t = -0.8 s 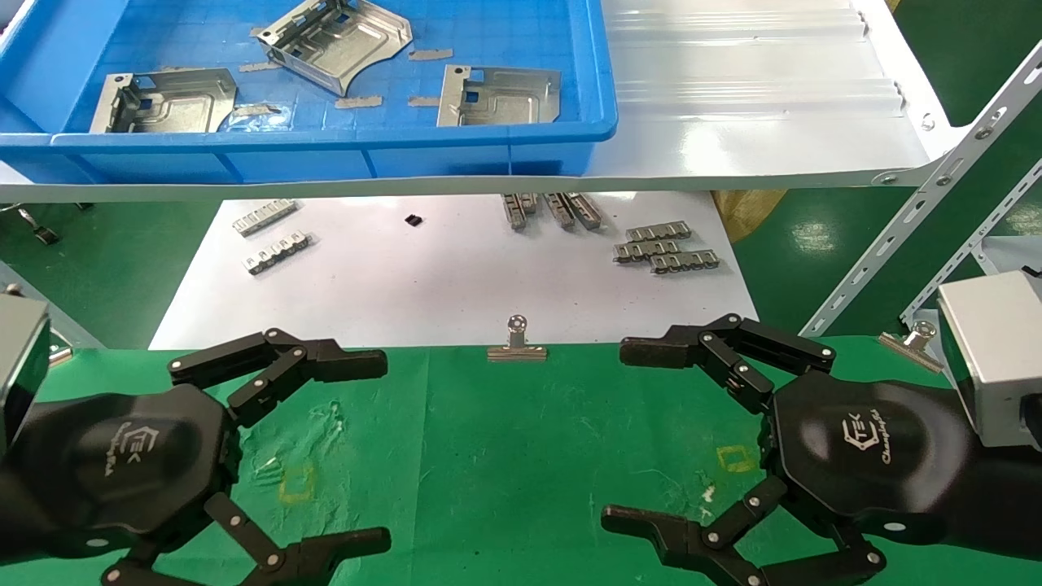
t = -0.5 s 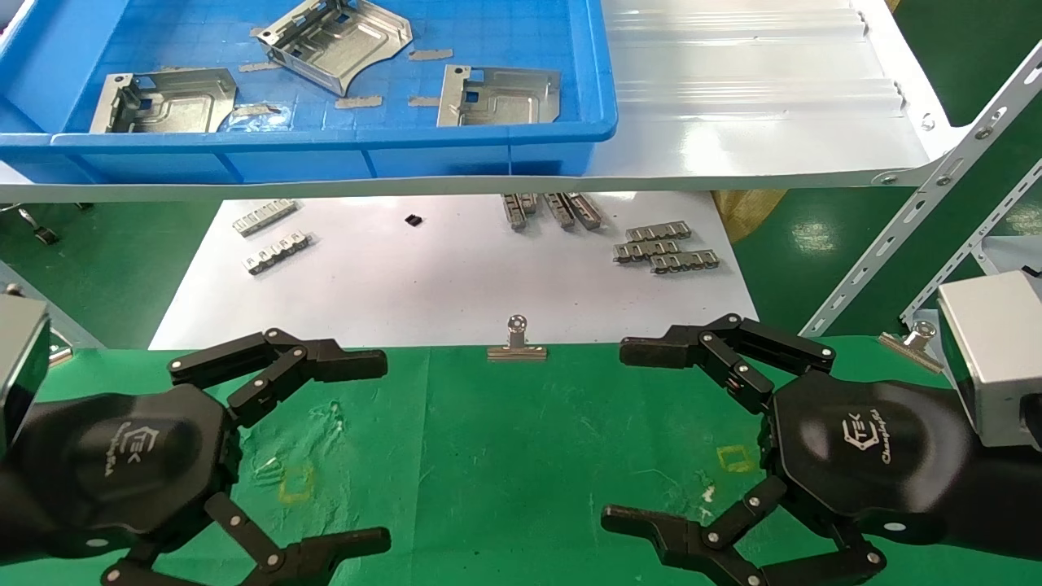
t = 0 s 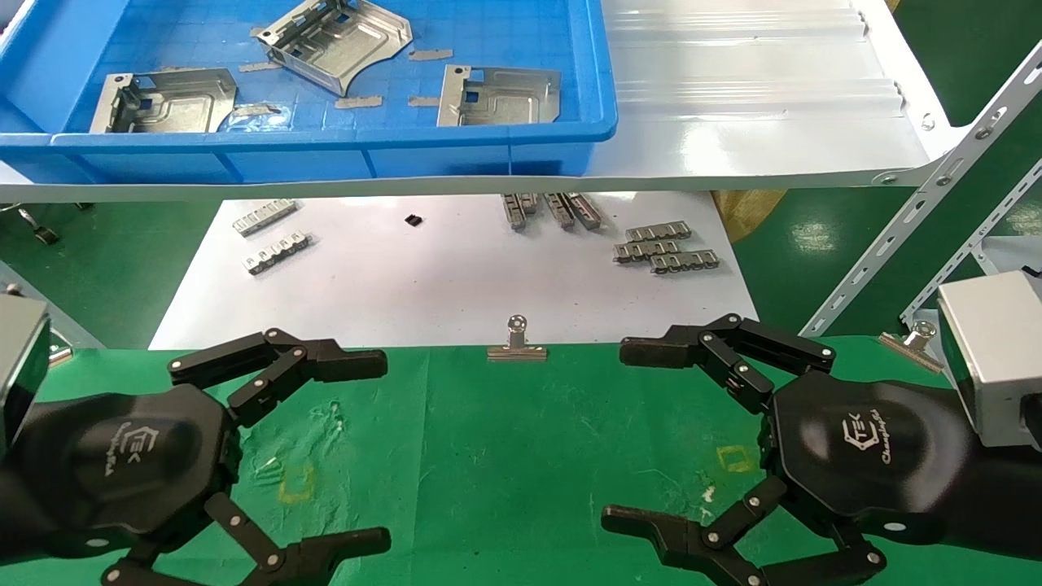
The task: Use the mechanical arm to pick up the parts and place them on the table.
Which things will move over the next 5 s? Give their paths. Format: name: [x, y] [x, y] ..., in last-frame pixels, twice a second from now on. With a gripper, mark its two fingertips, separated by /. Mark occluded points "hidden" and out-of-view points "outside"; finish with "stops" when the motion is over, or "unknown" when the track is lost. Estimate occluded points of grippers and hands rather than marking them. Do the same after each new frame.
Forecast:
robot's left gripper: [368, 532]/[367, 386] [368, 532]/[367, 386] [368, 532]/[367, 386] [368, 532]/[367, 386] [368, 532]/[367, 386] [374, 489]/[368, 351] [411, 144]/[371, 66] [376, 11]/outside [350, 44]/[297, 4] [345, 41]/[309, 14] outside
robot's right gripper: [610, 521]/[620, 354] [610, 521]/[620, 354] [610, 521]/[620, 354] [608, 517]/[618, 356] [595, 492]/[604, 371] [584, 454]/[589, 399] [583, 431]/[584, 419] [583, 429]/[584, 421] [583, 439]/[585, 412] [588, 472]/[595, 385] [602, 508]/[612, 361]

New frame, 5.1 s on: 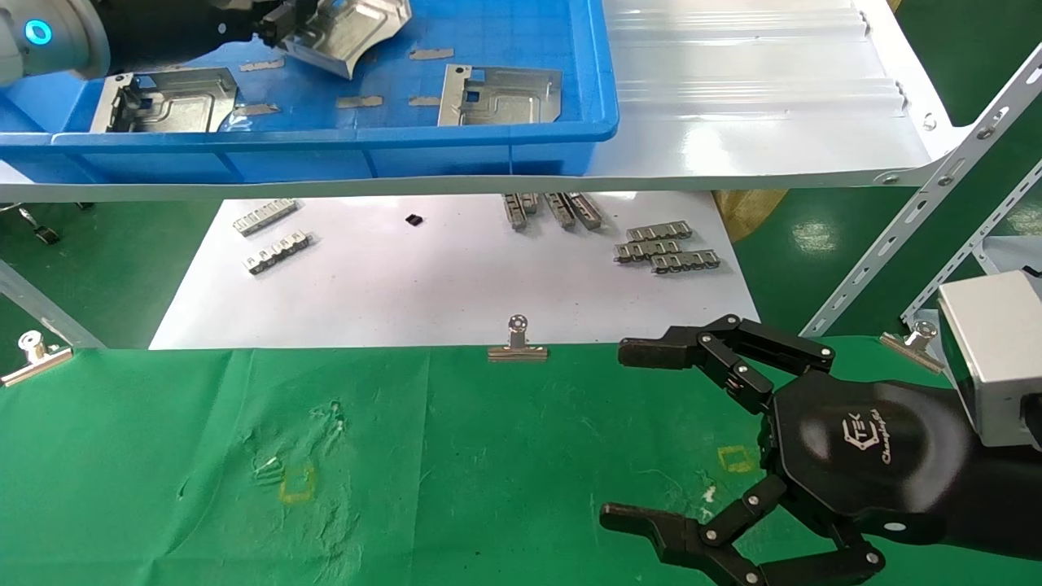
silver stamped metal bracket: [339, 24] [414, 5] [388, 160] [304, 361] [300, 408] [296, 454] [295, 472] stops
robot's left gripper: outside outside [362, 100]/[358, 86] [307, 322]/[306, 310] [290, 434]/[291, 423] [300, 433]/[301, 419] [302, 423]/[299, 388] [310, 428]/[303, 365] [335, 420]/[322, 341] [354, 422]/[339, 332] [365, 463]/[355, 349]

